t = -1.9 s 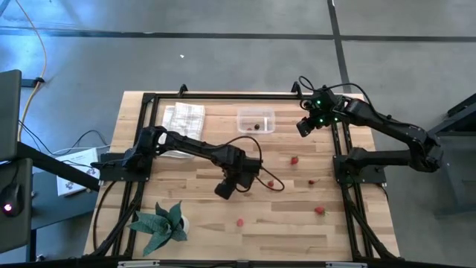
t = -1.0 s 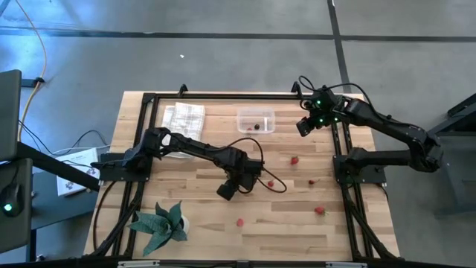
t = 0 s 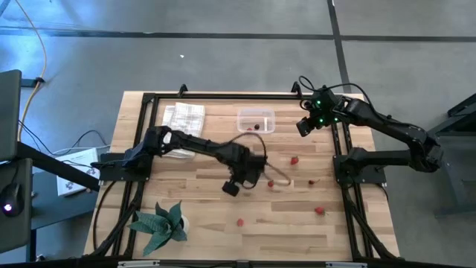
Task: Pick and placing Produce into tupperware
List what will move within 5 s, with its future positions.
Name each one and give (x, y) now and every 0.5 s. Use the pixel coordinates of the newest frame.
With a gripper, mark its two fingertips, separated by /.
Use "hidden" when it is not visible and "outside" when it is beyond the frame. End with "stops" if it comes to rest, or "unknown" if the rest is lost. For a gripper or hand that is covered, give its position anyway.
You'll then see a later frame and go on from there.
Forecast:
robot's left gripper: (243, 178)/(243, 178) (260, 119)/(260, 119) (256, 122)/(256, 122) (255, 120)/(255, 120) (254, 120)/(256, 125) (248, 134)/(251, 141) (243, 138)/(245, 146) stops
robot's right gripper: (298, 126)/(301, 123) (298, 126)/(301, 123) (297, 125)/(301, 123) (297, 125)/(301, 123) (298, 127)/(302, 125) (304, 143)/(307, 141) (298, 157)/(302, 156) (297, 159)/(302, 158) (294, 154)/(300, 155) (295, 153)/(301, 155) (292, 154)/(297, 155)

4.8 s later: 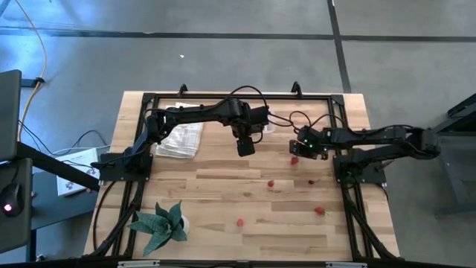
red strawberry: (295, 160) (296, 160) (287, 147) hidden hidden hidden hidden (260, 121) stops
robot's left gripper: (244, 135)/(246, 143) (244, 135)/(246, 143) (241, 134)/(243, 142) (231, 116)/(234, 124) (229, 114)/(232, 122) (229, 114)/(232, 122) (230, 115)/(233, 123) (247, 133)/(246, 141) (247, 149)/(245, 158) stops
robot's right gripper: (294, 154)/(300, 155) (293, 155)/(295, 155) (283, 143)/(284, 143) (277, 117)/(277, 117) (256, 116)/(256, 116) (253, 120)/(255, 119) (262, 125)/(266, 122) (292, 138)/(297, 135) (315, 163)/(319, 159) (319, 183)/(322, 178) (318, 185)/(320, 180)

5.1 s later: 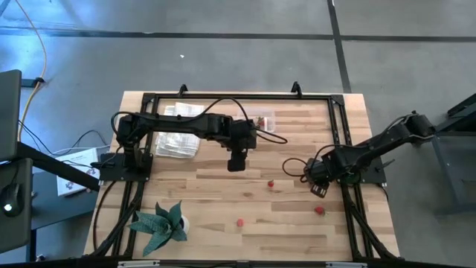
robot's left gripper: (246, 148)/(246, 156) (246, 147)/(246, 155) (246, 147)/(246, 155) (246, 146)/(246, 154) (246, 146)/(246, 154) (246, 146)/(246, 154) (245, 147)/(246, 155) (245, 147)/(245, 155) (244, 147)/(244, 155) (244, 147)/(244, 155) (236, 131)/(237, 140)
robot's right gripper: (318, 184)/(320, 180) (316, 185)/(317, 180) (312, 186)/(314, 181) (311, 179)/(311, 178) (307, 176)/(307, 176) (302, 170)/(302, 170) (298, 177)/(299, 176) (293, 180)/(298, 177) (296, 179)/(299, 177) (291, 172)/(291, 172) (278, 141)/(278, 141)

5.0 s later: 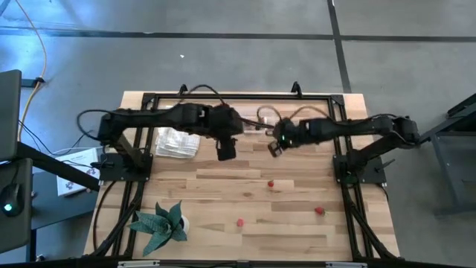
robot's left gripper: (236, 131)/(237, 140) (224, 118)/(227, 127) (224, 118)/(227, 127) (223, 119)/(227, 127) (223, 119)/(227, 127) (223, 119)/(227, 127) (223, 119)/(227, 127) (221, 124)/(224, 132) stops
robot's right gripper: (278, 141)/(278, 141) (267, 123)/(267, 123) (257, 129)/(257, 129) (259, 123)/(261, 121) (261, 141)/(262, 139) (264, 136)/(265, 136) (268, 136)/(268, 136) (275, 142)/(277, 140) (270, 167)/(276, 162) (265, 176)/(271, 172) (268, 180)/(271, 178)

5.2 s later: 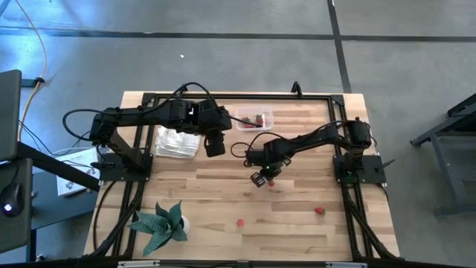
small red berry: (271, 183) (269, 153) (268, 123) (266, 123) hidden (266, 121) stops
robot's right gripper: (268, 178)/(268, 178) (263, 134)/(263, 134) (262, 115)/(262, 115) (261, 120)/(261, 120) (260, 124)/(263, 121) (279, 140)/(284, 137) (300, 175)/(306, 172) (317, 212)/(323, 209) (327, 215)/(332, 212) stops

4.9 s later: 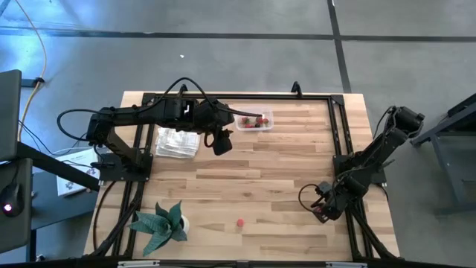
red strawberry: (320, 211) (320, 211) hidden hidden (277, 159) (272, 127) (260, 117) (255, 121) hidden (259, 121) (260, 121)
robot's left gripper: (229, 123)/(232, 131) (229, 122)/(232, 130) (230, 122)/(233, 130) (230, 122)/(233, 131) (230, 122)/(233, 131) (226, 122)/(229, 131) (224, 122)/(228, 130) (224, 122)/(228, 130) (225, 130)/(228, 139) (235, 161)/(236, 169) (236, 180)/(235, 189)
robot's right gripper: (326, 216)/(330, 212) (325, 219)/(330, 215) (321, 216)/(326, 213) (319, 213)/(320, 212) (290, 188)/(290, 188) (277, 123)/(277, 123) (260, 123)/(260, 123) (256, 128)/(257, 127) (255, 125)/(258, 122) (278, 92)/(282, 89) (291, 88)/(296, 85)

